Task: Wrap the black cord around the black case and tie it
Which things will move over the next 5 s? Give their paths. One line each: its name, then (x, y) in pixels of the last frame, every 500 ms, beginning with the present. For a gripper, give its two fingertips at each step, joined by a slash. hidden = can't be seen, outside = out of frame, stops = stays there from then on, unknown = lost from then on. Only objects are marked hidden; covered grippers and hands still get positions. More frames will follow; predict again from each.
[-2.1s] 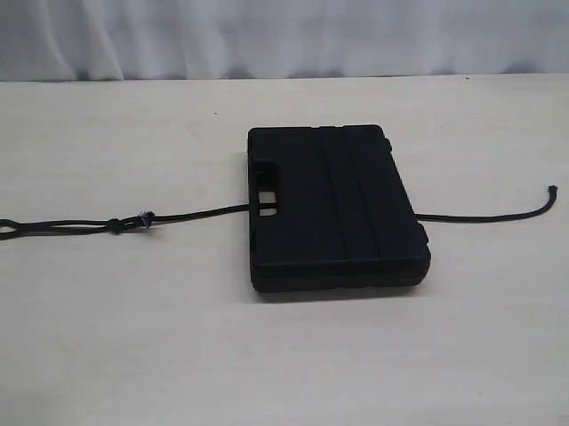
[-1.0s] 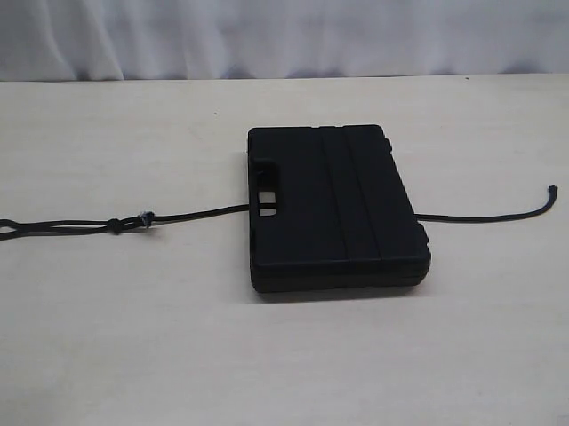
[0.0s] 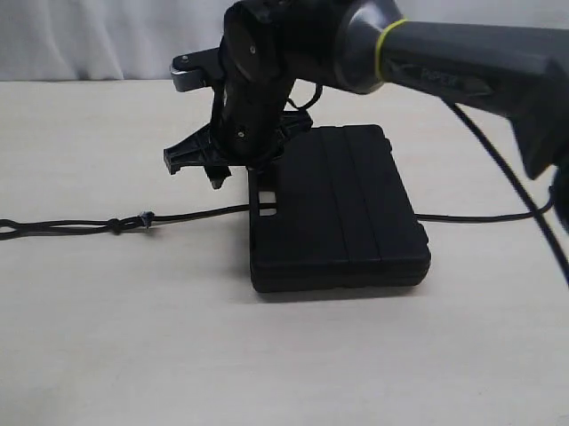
black plastic case: (336, 209) (336, 209) (337, 209) (337, 202) (334, 189) (355, 174) (387, 152) (405, 140) (410, 135) stops
black cord with loop: (236, 209) (236, 209) (236, 211) (230, 212) (220, 212) (220, 216) (223, 215) stops
robot's right gripper: (214, 181)/(250, 170) (227, 197)/(260, 186) (240, 212)/(263, 204) (245, 200)/(258, 196) (248, 150)/(265, 146) (298, 104)/(318, 100) (369, 79)/(388, 78) (401, 76)/(419, 70) (399, 76)/(418, 69) (396, 77)/(415, 70) (394, 78)/(412, 71)

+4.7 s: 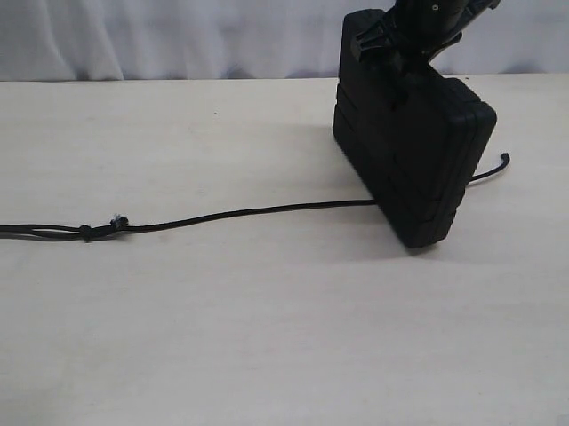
black cord with loop: (227, 215) (227, 215) (227, 215) (227, 215) (227, 215) (227, 213) (270, 186) (294, 168) (288, 167) (287, 166) (292, 164)
robot's left gripper: outside outside outside (2, 126)/(41, 138) (82, 206)/(109, 232) (89, 229)/(95, 239) (121, 216)/(118, 227) (221, 178)/(197, 198) (189, 117)/(190, 168) (152, 203)/(194, 188) (175, 192)/(178, 193)
robot's right gripper: (396, 77)/(415, 70) (392, 79)/(410, 72) (391, 79)/(409, 72) (389, 79)/(408, 73) stops

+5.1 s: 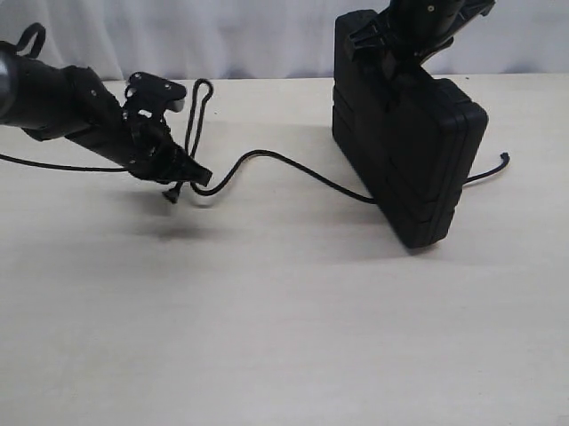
black cord with loop: (293, 164) (314, 166) (334, 168) (353, 164) (362, 162) (367, 161) (378, 158) (378, 151) (380, 151) stops
robot's left gripper: (187, 176)/(189, 177) (242, 167)/(243, 169) (269, 159)/(270, 161) (291, 149)/(292, 152) (298, 152)/(299, 154) (311, 138)/(312, 141) (337, 113)/(338, 116) (350, 97)/(351, 99) (343, 90)/(345, 92) (345, 87)/(347, 89) (349, 85)/(351, 87)
robot's right gripper: (386, 80)/(405, 74) (393, 80)/(411, 74) (392, 79)/(410, 74) (386, 81)/(404, 76) (385, 82)/(403, 77) (381, 82)/(398, 77) (381, 82)/(398, 77) (365, 85)/(382, 81) (343, 91)/(376, 84) (345, 82)/(381, 73) (354, 78)/(390, 67)

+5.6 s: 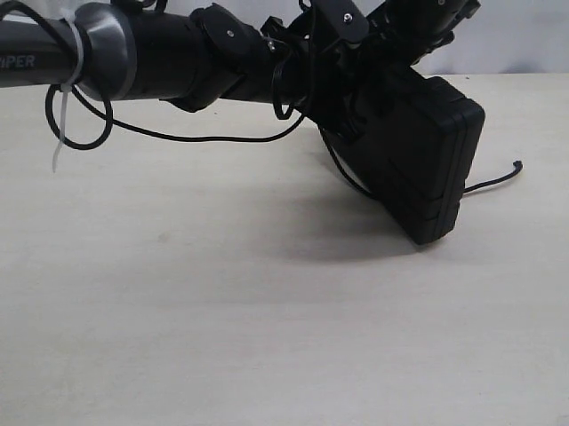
black plastic case: (405, 134) (406, 134) (407, 134) (407, 134) (408, 133) (407, 133) (405, 133) (401, 132) (391, 149) (367, 191) (362, 200)
black cord with loop: (384, 149) (384, 149) (384, 149) (384, 149) (385, 149) (385, 149) (385, 148) (384, 147) (380, 160) (371, 192) (369, 199)
robot's left gripper: (349, 86)/(351, 89) (349, 87)/(351, 89) (349, 87)/(351, 89) (349, 87)/(350, 89) (349, 88)/(351, 90) (349, 87)/(351, 89) (357, 77)/(366, 89) (359, 72)/(366, 82) (342, 58)/(351, 102) (262, 96)/(277, 129) (221, 109)/(253, 115)
robot's right gripper: (356, 78)/(393, 67) (357, 78)/(393, 66) (358, 78)/(395, 65) (372, 67)/(404, 54) (383, 65)/(399, 58) (379, 65)/(394, 59) (370, 69)/(386, 64) (365, 70)/(380, 65) (358, 72)/(373, 68) (329, 161)/(342, 159) (347, 133)/(362, 128)

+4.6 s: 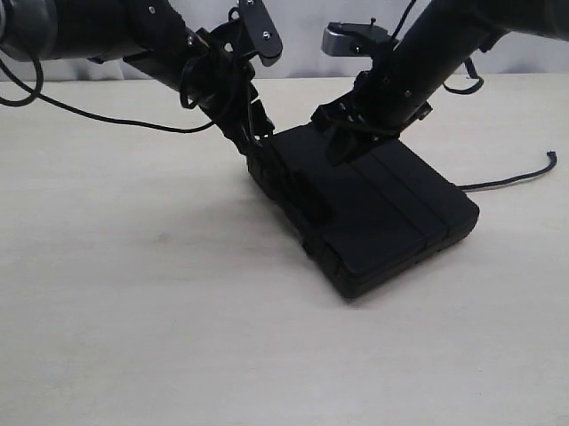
black cord with loop: (369, 199) (369, 199) (369, 199) (378, 197) (382, 199) (387, 201) (387, 199) (387, 195) (390, 197) (400, 194) (402, 193)
robot's left gripper: (258, 100)/(273, 133) (211, 128)/(243, 123) (266, 132)/(281, 128) (331, 109)/(332, 109) (382, 122)/(383, 123) (396, 137)/(398, 144) (383, 127)/(393, 177) (352, 162)/(365, 205) (350, 187)/(351, 188) (379, 191)/(380, 193) (380, 195)/(380, 197)
robot's right gripper: (328, 159)/(341, 157) (348, 132)/(367, 125) (450, 134)/(483, 134) (492, 153)/(525, 158) (546, 178)/outside (512, 183)/(541, 197) (509, 186)/(537, 200) (507, 181)/(535, 195) (508, 181)/(536, 195) (524, 168)/(553, 182) (511, 166)/(519, 171)

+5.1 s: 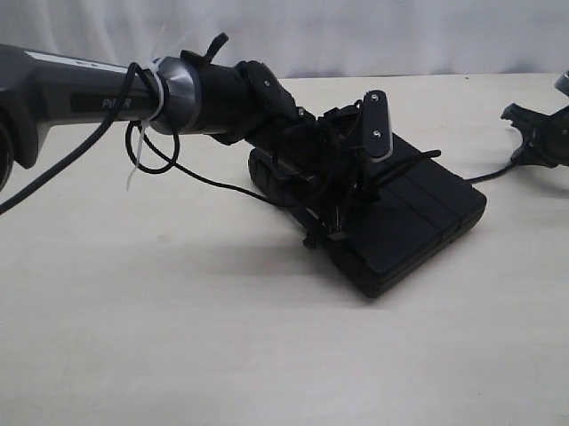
black cord with loop: (402, 193) (398, 185) (401, 173) (404, 159) (389, 151) (376, 143) (376, 140) (377, 142) (377, 146) (380, 160) (380, 158)
robot's left gripper: (380, 195)/(380, 197) (380, 196)/(380, 198) (382, 174)/(382, 176) (390, 169)/(390, 171) (364, 127)/(365, 129) (341, 102)/(343, 103) (355, 114)/(356, 114) (356, 115)/(357, 116) (363, 122)/(365, 123) (383, 145)/(390, 154) (362, 115)/(391, 158)
robot's right gripper: (511, 167)/(514, 169) (464, 150)/(467, 151) (465, 138)/(467, 137) (478, 96)/(481, 94) (441, 109)/(444, 107) (405, 120)/(407, 118) (406, 94)/(408, 91) (410, 101)/(412, 98) (400, 107)/(402, 104) (395, 108)/(397, 105) (396, 108)/(397, 105)

